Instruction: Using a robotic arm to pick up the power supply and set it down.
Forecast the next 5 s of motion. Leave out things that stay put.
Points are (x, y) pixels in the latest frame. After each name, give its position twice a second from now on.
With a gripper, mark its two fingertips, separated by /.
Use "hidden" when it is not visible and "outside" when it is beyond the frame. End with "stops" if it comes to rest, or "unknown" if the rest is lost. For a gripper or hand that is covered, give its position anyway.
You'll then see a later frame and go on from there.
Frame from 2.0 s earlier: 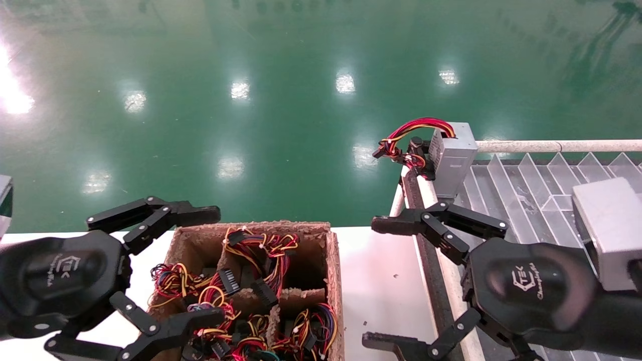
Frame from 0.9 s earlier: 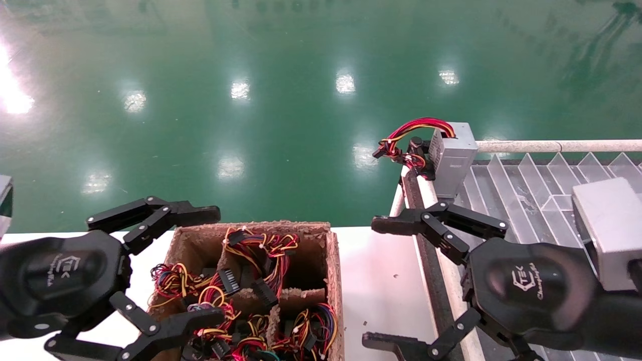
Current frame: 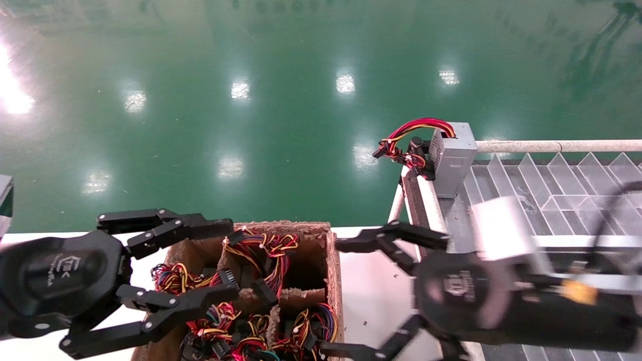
grey power supply with bundled cables: (203, 339) (203, 339) (203, 339) (203, 339) (203, 339) (202, 333) (200, 316) (195, 291) (242, 201) (315, 104) (373, 142)
robot's left gripper: (232, 295)/(229, 227) (239, 272)/(237, 244) (240, 261)/(239, 254) stops
robot's right gripper: (344, 346)/(349, 266) (260, 358)/(271, 287) outside/(232, 316) outside/(218, 329) outside/(215, 340) (211, 326)/(213, 319) (231, 243)/(233, 239) (221, 165)/(224, 163) (220, 50)/(223, 48) outside outside

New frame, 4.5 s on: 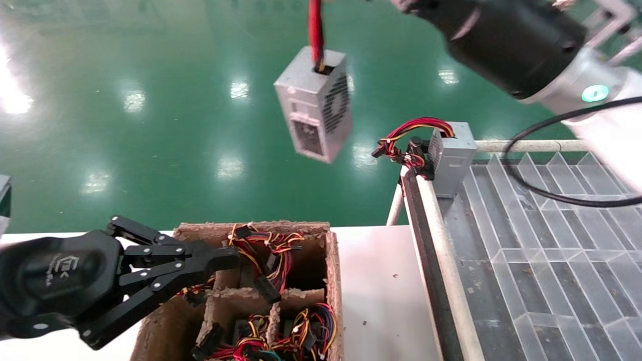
grey power supply with bundled cables: (315, 104) (373, 142) (431, 181) (472, 200) (490, 193) (472, 198) (464, 204) (456, 199) (462, 204) (469, 203) (469, 203)
robot's right gripper: outside outside (503, 58)/(504, 56) (540, 82)/(540, 81) (558, 88)/(559, 88) (529, 103)/(530, 103) (489, 110)/(490, 109) (482, 111)/(483, 110) (511, 107)/(512, 107) (529, 114)/(531, 114) (529, 118)/(531, 117)

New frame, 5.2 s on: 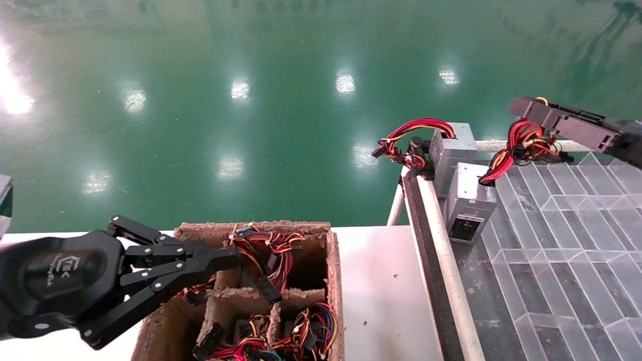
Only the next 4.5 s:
robot's right gripper: (524, 115)/(527, 113) (507, 102)/(515, 94) (501, 140)/(512, 122) (530, 176)/(545, 149) (564, 204)/(580, 173) (594, 238)/(610, 201) (597, 198)/(613, 154) (540, 172)/(554, 124) (476, 212)/(483, 159) (430, 257)/(434, 194)

